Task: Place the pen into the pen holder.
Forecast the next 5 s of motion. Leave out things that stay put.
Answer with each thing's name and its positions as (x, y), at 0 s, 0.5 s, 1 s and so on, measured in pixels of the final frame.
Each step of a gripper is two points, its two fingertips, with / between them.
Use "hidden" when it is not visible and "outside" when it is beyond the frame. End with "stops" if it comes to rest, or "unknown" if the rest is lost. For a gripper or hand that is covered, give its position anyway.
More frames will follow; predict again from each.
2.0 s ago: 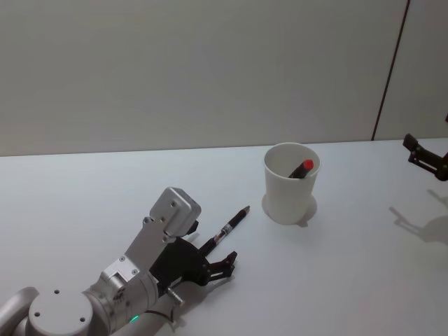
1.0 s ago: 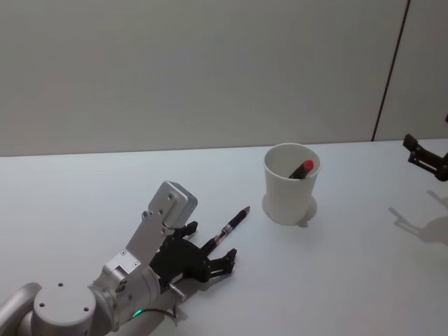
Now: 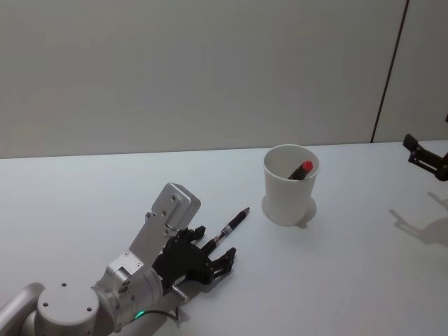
black ballpoint pen: (223, 232) (223, 232) (223, 232) (223, 232) (223, 232) (222, 235) (224, 236) (224, 235) (220, 226) (207, 194) (190, 143)
robot's left gripper: (202, 236)/(229, 257) (203, 238)/(227, 256) (204, 239)/(225, 255) (206, 240)/(222, 253) (207, 242)/(220, 253) (208, 244)/(218, 251) (209, 245)/(216, 250) (209, 245)/(216, 250) (208, 236)/(214, 241) (195, 199)/(201, 204) (175, 145)/(181, 150)

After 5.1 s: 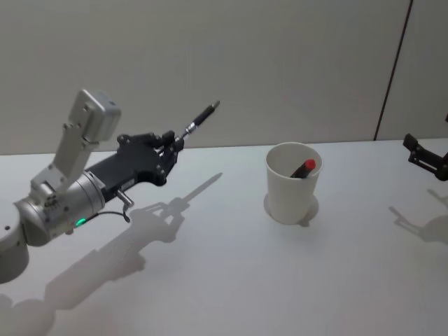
black ballpoint pen: (187, 132) (198, 92) (223, 60) (219, 52) (215, 43) (213, 38) (220, 44) (226, 49) (229, 53) (229, 56) (228, 58)
robot's left gripper: (173, 138)/(179, 143) (184, 98)/(190, 104) (206, 66)/(213, 74) (197, 48)/(205, 55) (189, 43)/(197, 50) (199, 49)/(207, 57) (210, 57)/(218, 64) (212, 60)/(220, 67) (212, 63)/(220, 70) (213, 66)/(220, 73) (210, 69)/(218, 76)
robot's right gripper: (406, 138)/outside (399, 123)/(440, 100) (378, 82)/(414, 60) (365, 46)/(394, 28) (354, 42)/(375, 36) (334, 43)/(347, 54) (294, 46)/(298, 71) (251, 40)/(252, 71) (241, 27)/(243, 56) (231, 19)/(240, 42) (229, 30)/(246, 49)

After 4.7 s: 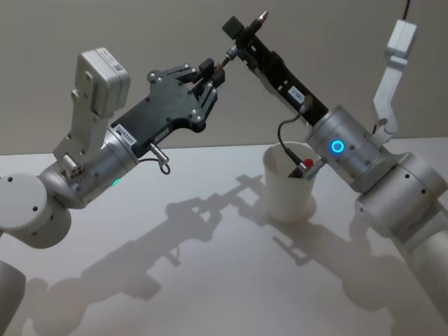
robot's left gripper: (212, 67)/(220, 74) (209, 70)/(217, 77) (209, 72)/(217, 78) (211, 72)/(218, 79) (211, 72)/(219, 79) (211, 72)/(219, 79) (211, 72)/(219, 79) (211, 72)/(219, 79) (211, 72)/(219, 79) (210, 70)/(220, 80) (202, 61)/(231, 87)
robot's right gripper: (229, 23)/(241, 44) (230, 33)/(247, 52) (232, 29)/(248, 49) (232, 29)/(246, 51) (225, 23)/(235, 49) (224, 21)/(232, 48) (224, 22)/(230, 43) (226, 29)/(228, 37) (228, 32)/(229, 36) stops

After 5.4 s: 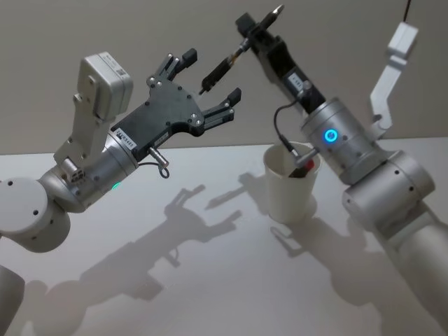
black ballpoint pen: (242, 49) (290, 44) (335, 44) (358, 58) (348, 77) (326, 97) (307, 109) (296, 127) (289, 152) (281, 177) (281, 177)
robot's right gripper: (244, 18)/(245, 22) (294, 4)/(297, 7) (339, 12)/(343, 14) (354, 30)/(360, 29) (338, 53)/(345, 50) (309, 75)/(316, 70) (293, 85)/(300, 81) (283, 99)/(289, 95) (276, 108)/(289, 101) (266, 114)/(297, 98) (308, 105)/(353, 86)

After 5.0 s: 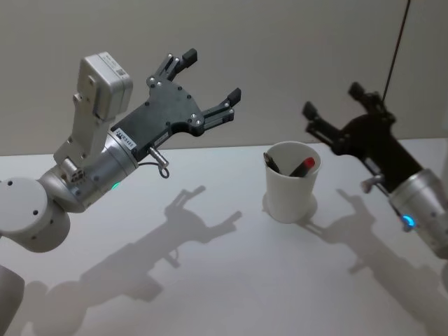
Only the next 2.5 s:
robot's left gripper: (196, 56)/(237, 93) (196, 56)/(237, 93) (195, 66)/(237, 100) (192, 92)/(235, 120) (187, 115)/(231, 138) (186, 118)/(231, 141)
robot's right gripper: (308, 105)/(353, 86) (345, 96)/(394, 79) (344, 113)/(392, 96) (344, 152)/(392, 137) stops

